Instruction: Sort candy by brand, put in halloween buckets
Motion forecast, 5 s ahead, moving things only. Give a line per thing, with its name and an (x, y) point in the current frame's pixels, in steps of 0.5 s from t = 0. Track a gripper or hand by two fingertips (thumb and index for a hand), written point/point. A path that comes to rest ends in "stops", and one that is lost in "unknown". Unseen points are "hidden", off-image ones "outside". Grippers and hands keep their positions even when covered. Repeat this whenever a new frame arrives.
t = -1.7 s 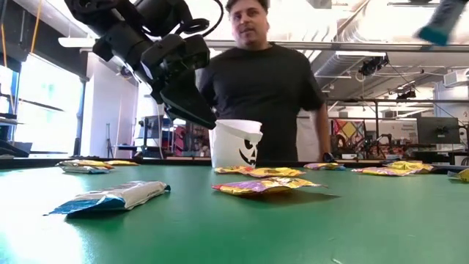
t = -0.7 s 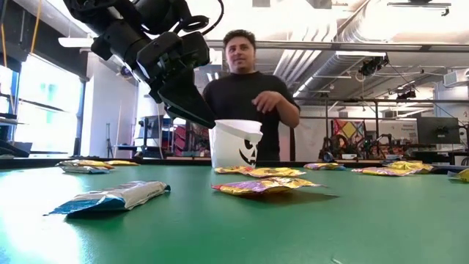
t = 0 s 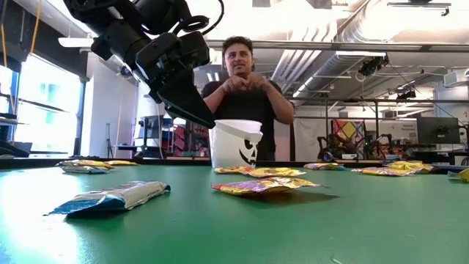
white and blue Hershey's bar: (85, 169) (85, 169) (85, 169) (85, 169) (85, 169) (85, 169) (85, 169) (85, 169) (84, 169) (85, 169) (105, 169)
hand on the left: (243, 81)/(246, 87) outside outside outside outside outside (427, 89)/(433, 87) outside (347, 153)/(342, 158) (388, 142)/(389, 149) outside
hand on the right: (248, 80)/(248, 89) (300, 119)/(304, 126) (337, 144)/(343, 150) (348, 149)/(355, 156) outside outside outside (389, 112)/(387, 120) outside (459, 129)/(465, 139) outside
robot's left gripper: (214, 125)/(213, 121) (214, 126)/(213, 121) (212, 127)/(212, 123) (203, 131)/(200, 126) (157, 150)/(147, 149) (115, 149)/(97, 152) (110, 159)/(89, 163) (106, 167)/(84, 172) (101, 174)/(81, 178) (99, 172)/(88, 174) (123, 168)/(115, 169)
robot's right gripper: outside outside outside outside (423, 3)/(423, 3) (363, 69)/(363, 69) (359, 77)/(359, 77) (357, 75)/(357, 75) (357, 75)/(357, 75) (357, 75)/(357, 75) (355, 82)/(355, 82)

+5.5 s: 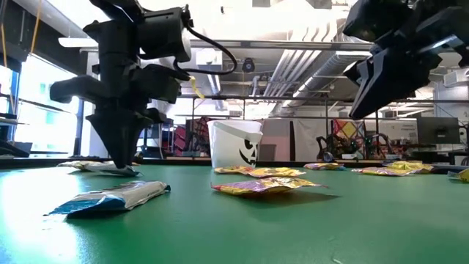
white and blue Hershey's bar: (112, 169) (111, 172) (111, 173) (111, 173) (111, 173) (111, 173) (111, 173) (112, 173) (113, 173) (136, 166) (137, 158)
robot's left gripper: (126, 167)/(123, 167) (130, 154)/(130, 154) (120, 144)/(114, 144) (113, 142)/(93, 145) (112, 151)/(91, 155) (101, 166)/(78, 171) (98, 175)/(74, 181) (98, 176)/(77, 181) (93, 178)/(79, 181) (119, 160)/(113, 160) (128, 142)/(128, 142)
robot's right gripper: (353, 117)/(353, 117) (352, 118)/(352, 118) (353, 118)/(353, 118) (360, 116)/(360, 116) (354, 111)/(354, 111) (351, 106)/(351, 106) (354, 106)/(354, 106) (349, 98)/(349, 98) (345, 98)/(345, 98) (339, 97)/(339, 97) (338, 96)/(338, 96)

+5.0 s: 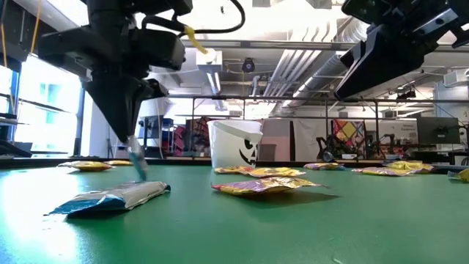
white and blue Hershey's bar: (137, 158) (172, 136) (234, 97) (274, 71) (286, 52) (291, 45) (294, 40) (313, 34) (331, 29) hidden hidden
robot's left gripper: (128, 142)/(128, 142) (157, 132)/(157, 132) (197, 106)/(197, 106) (241, 88)/(241, 88) (262, 67)/(262, 67) (270, 57)/(270, 57) (269, 59)/(269, 59) (268, 60)/(269, 57) (269, 61)/(271, 48) (267, 63)/(269, 51) (266, 65)/(267, 53)
robot's right gripper: (338, 96)/(338, 96) (333, 91)/(333, 91) (325, 87)/(320, 89) (322, 68)/(319, 68) (314, 44)/(311, 47) (315, 33)/(314, 36) (299, 31)/(299, 33) (296, 33)/(296, 33) (361, 0)/(361, 1) outside outside

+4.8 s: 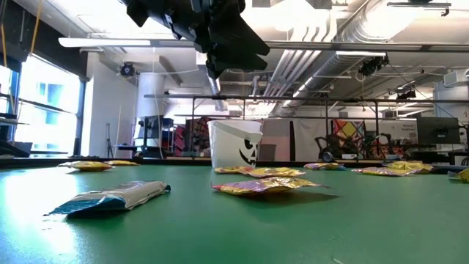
yellow and purple candy packet: (322, 166) (322, 166) (322, 166) (322, 166) (322, 166) (322, 166) (322, 166) (322, 166) (313, 166) (306, 166) (306, 166)
robot's left gripper: (266, 64)/(268, 52) (265, 72)/(268, 65) (270, 80)/(272, 78) (270, 80)/(272, 78) (270, 80)/(272, 78) (270, 81)/(271, 79) (270, 81)/(271, 79) (270, 81)/(271, 79) (268, 85)/(269, 83) stops
robot's right gripper: outside outside (436, 39)/(436, 39) (340, 83)/(340, 83) (332, 124)/(332, 124) (345, 144)/(345, 144) (320, 159)/(320, 159) (326, 156)/(326, 156) (310, 160)/(310, 160) (326, 158)/(327, 158) (329, 158)/(338, 156)

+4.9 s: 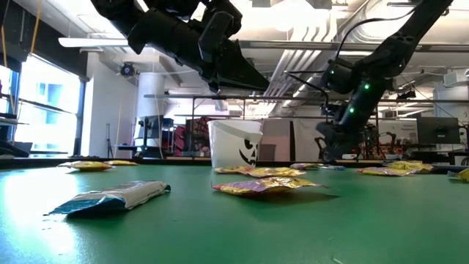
white and blue Hershey's bar: (333, 167) (333, 167) (333, 167) (333, 167) (336, 168) (343, 168) stops
robot's right gripper: (329, 159)/(337, 157) (328, 157)/(339, 156) (327, 171)/(338, 169) (328, 173)/(334, 172) (331, 174)/(335, 174) (335, 156)/(339, 156) (343, 147)/(347, 146) (336, 173)/(343, 171) (337, 175)/(337, 175) (334, 154)/(335, 154) (349, 153)/(351, 152)

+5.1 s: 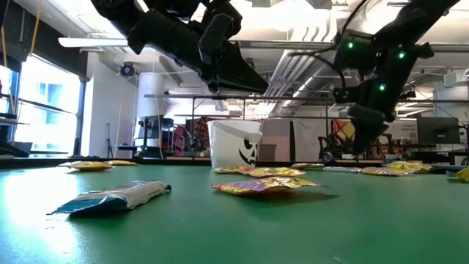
white and blue Hershey's bar: (341, 169) (341, 169) (340, 168) (339, 168) (352, 146) (400, 92) hidden (456, 180) stops
robot's left gripper: (266, 89)/(267, 87) (264, 93)/(265, 91) (264, 93)/(265, 91) (263, 94)/(264, 92) (263, 95)/(263, 94) (263, 95)/(263, 93) (262, 95)/(263, 94) (262, 95)/(263, 94) (262, 96)/(263, 94) (259, 101)/(260, 100) (259, 101)/(260, 100)
robot's right gripper: (355, 156)/(357, 154) (354, 174)/(359, 172) (355, 175)/(356, 175) (354, 169)/(354, 169) (352, 148)/(352, 148) (424, 84)/(424, 84) outside outside (448, 49)/(436, 59) (457, 153)/(439, 155) (448, 181)/(434, 183)

